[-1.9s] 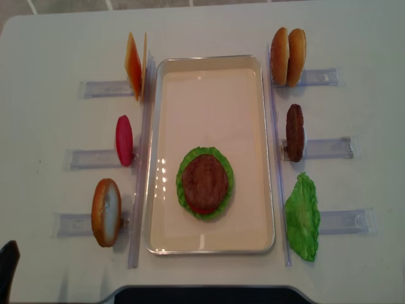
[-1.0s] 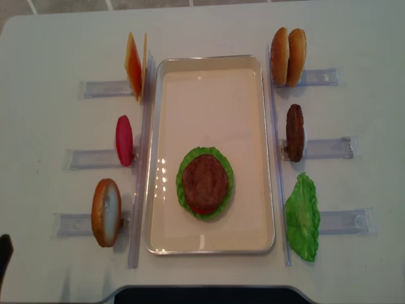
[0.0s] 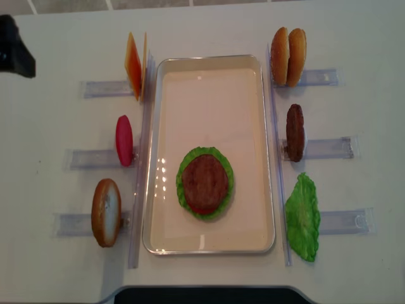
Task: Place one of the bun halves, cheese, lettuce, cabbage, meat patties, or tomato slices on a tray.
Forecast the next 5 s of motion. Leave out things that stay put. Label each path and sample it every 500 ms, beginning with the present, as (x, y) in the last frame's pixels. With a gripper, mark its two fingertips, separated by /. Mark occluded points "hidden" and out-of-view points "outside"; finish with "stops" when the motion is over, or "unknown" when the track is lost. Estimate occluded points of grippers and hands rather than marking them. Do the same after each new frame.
black two-finger gripper: (33, 77)/(0, 81) (71, 56)/(33, 60) (83, 44)/(48, 49) (86, 41)/(52, 46) (84, 43)/(50, 50) (114, 45)/(79, 52) (152, 42)/(117, 48) (162, 52)/(127, 56) (165, 60)/(132, 62) (158, 66)/(138, 67) (154, 63)/(142, 63)

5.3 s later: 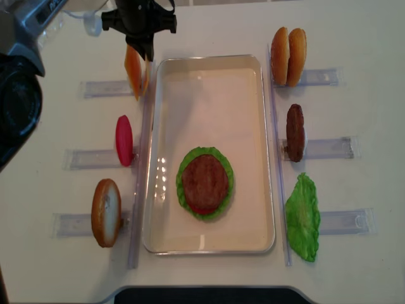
orange square cheese slice: (146, 65) (161, 68) (164, 105) (179, 147) (191, 155) (202, 159) (206, 167) (205, 171) (203, 174) (201, 176) (198, 178)
black two-finger gripper: (151, 61)/(146, 61) (161, 67)/(154, 65) (162, 109)/(155, 109) (174, 153)/(168, 154) (185, 161)/(180, 164) (196, 163)/(191, 166) (201, 170)/(195, 172) (200, 172)/(194, 175) (199, 176)/(191, 179) (198, 179)/(184, 185) (197, 183)/(177, 191)

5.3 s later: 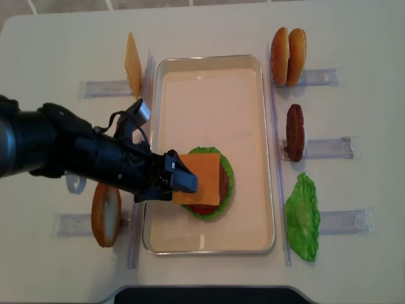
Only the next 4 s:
black two-finger gripper: (196, 185)/(173, 195) (167, 165)/(137, 171) (119, 138)/(85, 140) (71, 125)/(32, 126) (56, 157)/(13, 157) (49, 201)/(9, 203) (35, 215)/(6, 218) (21, 229)/(2, 232) (11, 239)/(0, 242)

